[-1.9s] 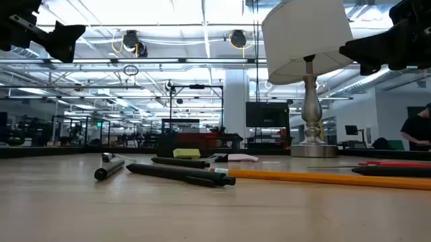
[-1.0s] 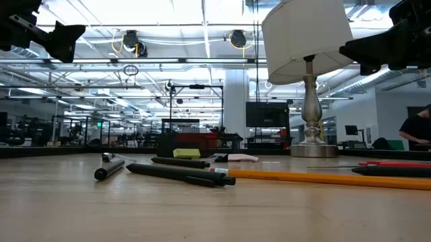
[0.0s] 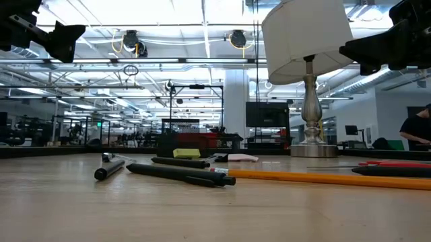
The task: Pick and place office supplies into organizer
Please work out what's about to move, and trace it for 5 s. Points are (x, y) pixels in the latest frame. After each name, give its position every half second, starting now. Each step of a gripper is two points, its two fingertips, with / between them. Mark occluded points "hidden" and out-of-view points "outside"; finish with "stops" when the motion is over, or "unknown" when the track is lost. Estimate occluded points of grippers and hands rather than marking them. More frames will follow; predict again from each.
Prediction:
red-handled scissors: (387, 165) (387, 165) (387, 165) (387, 165) (387, 165) (387, 165) (387, 165) (387, 165) (387, 165) (394, 165) (400, 165)
robot's left gripper: (84, 29)/outside (84, 29)/outside (84, 29)/outside (84, 29)/outside (100, 33)/(80, 11) (102, 36)/(86, 14) stops
robot's right gripper: (345, 58)/(340, 61) (345, 58)/(340, 61) (345, 45)/(340, 52) (360, 73)/(353, 80) (365, 82)/(357, 88) (370, 79)/(360, 86) (366, 34)/(341, 52) (382, 78)/(364, 88) outside/(425, 126) outside outside

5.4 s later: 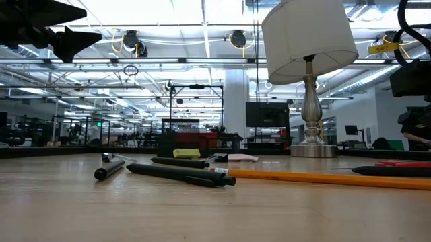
red-handled scissors: (401, 165) (393, 164) (378, 161) (374, 159) (341, 124) (307, 89) (259, 68) (207, 50) (197, 69) (187, 71) (185, 79)
robot's left gripper: (102, 36)/(86, 14) (102, 36)/(86, 13) (100, 29)/outside (99, 20)/outside (113, 48)/(101, 10) (132, 81)/(133, 42) (149, 86)/(153, 46) (172, 83)/(178, 39) (198, 80)/(205, 35) (210, 107)/(224, 63) (213, 102)/(222, 71)
robot's right gripper: outside outside (428, 166)/(426, 166) (423, 163)/(420, 162) (381, 141)/(378, 141) (340, 107)/(338, 107) (289, 107)/(287, 106) (245, 82)/(244, 81) (240, 101)/(239, 100) (230, 102)/(229, 101) (230, 100)/(229, 99)

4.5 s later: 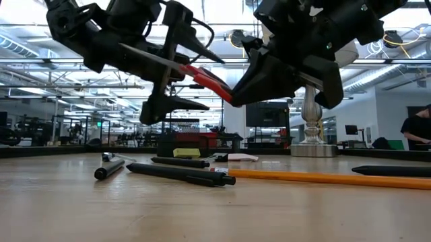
red-handled scissors: (187, 71) (185, 79) (183, 87) (181, 95) (182, 101) (185, 90) (185, 75) (183, 67) (181, 74) (184, 92) (190, 114)
robot's left gripper: (210, 107)/(224, 63) (213, 102)/(222, 71) (218, 88)/(221, 77) (217, 86)/(218, 81) (213, 89)/(213, 85) (207, 64)/(208, 61) (192, 47)/(193, 44) (184, 44)/(185, 43) (176, 50)/(177, 49) (186, 70)/(187, 69) (189, 76)/(190, 76)
robot's right gripper: (230, 102)/(229, 101) (230, 100)/(229, 99) (230, 99)/(228, 98) (229, 99)/(228, 98) (241, 87)/(236, 85) (247, 62)/(241, 68) (246, 41)/(239, 50) (250, 47)/(242, 55) (254, 58)/(246, 65) (252, 63)/(244, 69) (255, 69)/(247, 74)

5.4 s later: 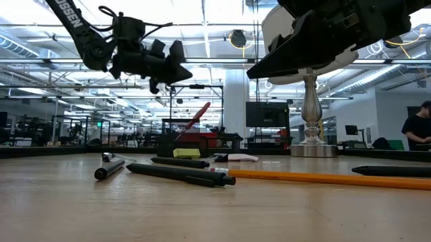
robot's left gripper: (193, 73)/(194, 72) (209, 67)/(211, 51) (221, 49)/(218, 22) (223, 41)/(220, 15) (224, 42)/(222, 15) (223, 48)/(222, 21) (223, 50)/(222, 24) stops
robot's right gripper: (255, 70)/(248, 75) (266, 87)/(258, 92) (276, 98)/(268, 103) (324, 99)/(308, 107) (405, 108)/(389, 117) outside outside outside outside outside outside

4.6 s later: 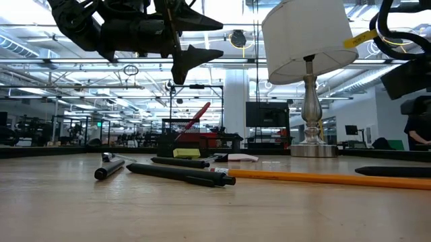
black pen: (403, 172) (398, 170) (384, 163) (350, 145) (305, 115) (259, 84) (233, 67) (221, 59) (191, 134) (227, 162) (228, 162)
black pen: (181, 162) (181, 162) (181, 162) (181, 162) (181, 162) (181, 162) (181, 162) (181, 162) (181, 162) (168, 163) (180, 162)
robot's left gripper: (223, 52)/(222, 27) (223, 53)/(222, 27) (223, 54)/(223, 27) (220, 53)/(220, 19) (212, 66)/(217, 29) (207, 78)/(216, 44) (206, 79)/(217, 46) (205, 77)/(216, 42) (208, 67)/(213, 49) (209, 59)/(210, 54) (207, 67)/(207, 44)
robot's right gripper: outside outside outside (401, 149)/(395, 148) (311, 105)/(309, 104) (279, 95)/(278, 93) (269, 87)/(268, 85) (254, 80)/(253, 79) (249, 77)/(249, 77) (253, 85)/(253, 84) (270, 122)/(266, 120)

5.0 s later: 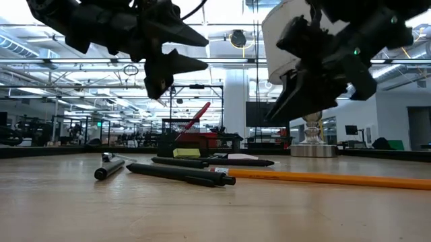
black pen: (228, 162) (228, 162) (227, 162) (225, 162) (222, 161) (225, 119) (239, 79) (236, 38) (226, 23) (227, 27) (228, 31)
black pen: (180, 162) (180, 162) (180, 162) (167, 162) (140, 163) (148, 163) stops
robot's left gripper: (207, 67)/(207, 44) (209, 76)/(210, 53) (208, 81)/(210, 62) (208, 80)/(211, 59) (210, 76)/(216, 54) (216, 38)/(218, 13) (163, 30)/(161, 13) (165, 20)/(164, 4) (172, 20)/(171, 5) (191, 22)/(191, 6) (218, 34)/(220, 19)
robot's right gripper: (270, 122)/(266, 120) (267, 128)/(264, 127) (260, 165)/(258, 161) (257, 177)/(256, 175) (252, 169)/(252, 169) (246, 119)/(247, 119) (267, 85)/(267, 86) (253, 47)/(253, 49) (243, 34)/(243, 35) (241, 38)/(241, 40) (241, 39)/(241, 40)

